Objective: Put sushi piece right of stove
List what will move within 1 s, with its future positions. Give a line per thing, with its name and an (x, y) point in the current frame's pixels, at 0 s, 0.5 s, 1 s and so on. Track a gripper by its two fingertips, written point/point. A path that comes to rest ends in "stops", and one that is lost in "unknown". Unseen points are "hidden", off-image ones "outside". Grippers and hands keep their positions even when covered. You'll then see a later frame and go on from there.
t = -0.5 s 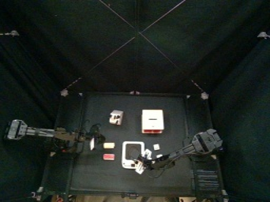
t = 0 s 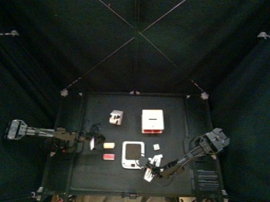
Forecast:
robot's right gripper: (142, 169)/(144, 163) (154, 167)/(157, 162) (154, 169)/(160, 162)

